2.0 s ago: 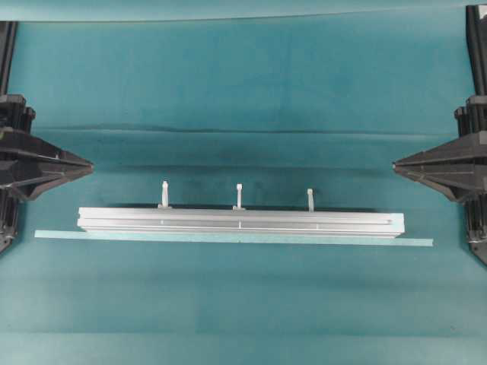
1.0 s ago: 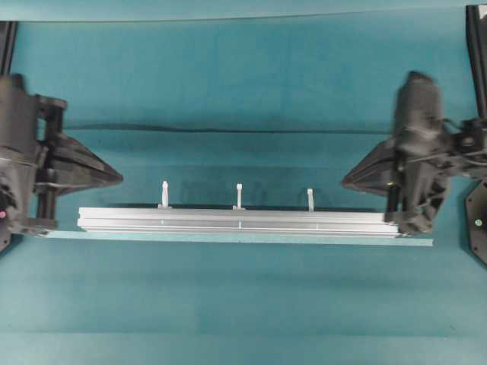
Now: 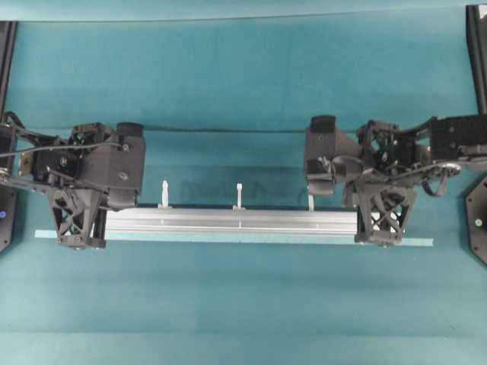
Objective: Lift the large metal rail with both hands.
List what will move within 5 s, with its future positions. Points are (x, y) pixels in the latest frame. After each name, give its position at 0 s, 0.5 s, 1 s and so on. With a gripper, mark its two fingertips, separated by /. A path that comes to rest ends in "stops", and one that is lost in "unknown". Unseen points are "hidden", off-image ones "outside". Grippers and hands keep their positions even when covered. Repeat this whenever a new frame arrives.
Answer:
large silver metal rail: (240, 223) (240, 223) (240, 223) (240, 223) (240, 223) (240, 223) (240, 222) (240, 221) (240, 216) (238, 205) (235, 195)
left gripper: (129, 207)/(129, 202) (125, 219)/(127, 195) (135, 233)/(138, 189) (143, 236)/(145, 195) (146, 236)/(148, 198) (151, 236)/(153, 201) (150, 234)/(152, 205) (149, 231)/(150, 210) (145, 225)/(146, 207) (135, 216)/(136, 196) (125, 206)/(126, 185)
right gripper: (342, 205)/(342, 200) (339, 215)/(341, 196) (335, 233)/(337, 189) (333, 236)/(336, 195) (330, 239)/(332, 200) (325, 243)/(327, 206) (325, 239)/(327, 210) (325, 235)/(327, 214) (327, 230)/(328, 212) (331, 220)/(333, 201) (336, 211)/(338, 190)

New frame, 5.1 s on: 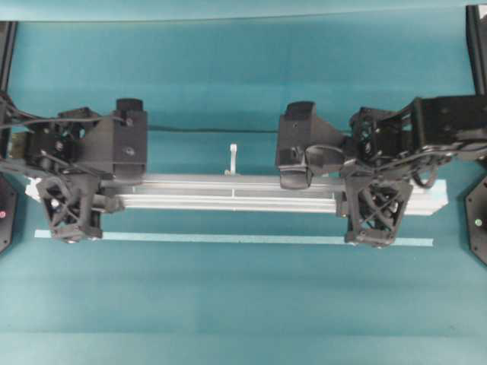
large silver metal rail: (235, 193) (235, 177) (232, 162) (232, 158) (232, 154) (241, 158) (244, 179) (241, 194) (235, 205) (234, 211) (235, 216)
left gripper: (123, 205)/(125, 183) (109, 191)/(111, 165) (94, 174)/(97, 145) (93, 171)/(96, 141) (92, 168)/(95, 138) (105, 173)/(107, 144) (128, 192)/(129, 168) (140, 206)/(141, 186) (146, 216)/(147, 198) (151, 221)/(152, 204) (154, 226)/(155, 209)
right gripper: (337, 209)/(339, 188) (352, 192)/(354, 167) (361, 181)/(363, 152) (362, 177)/(363, 148) (362, 173)/(364, 143) (367, 176)/(368, 148) (347, 196)/(348, 172) (333, 209)/(335, 188) (318, 217)/(320, 198) (315, 222)/(317, 205) (314, 227)/(315, 210)

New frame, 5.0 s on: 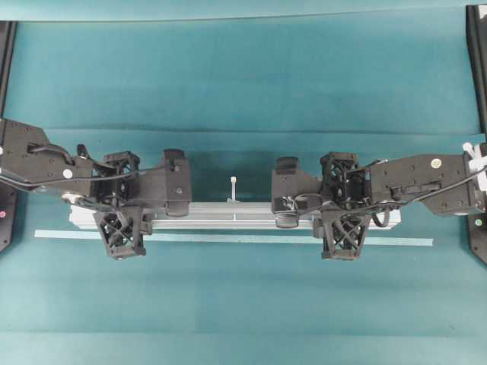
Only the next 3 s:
right gripper: (314, 227)/(315, 210) (316, 231)/(317, 214) (318, 234)/(320, 217) (318, 234)/(320, 217) (319, 236)/(320, 216) (319, 243)/(321, 211) (319, 246)/(322, 209)

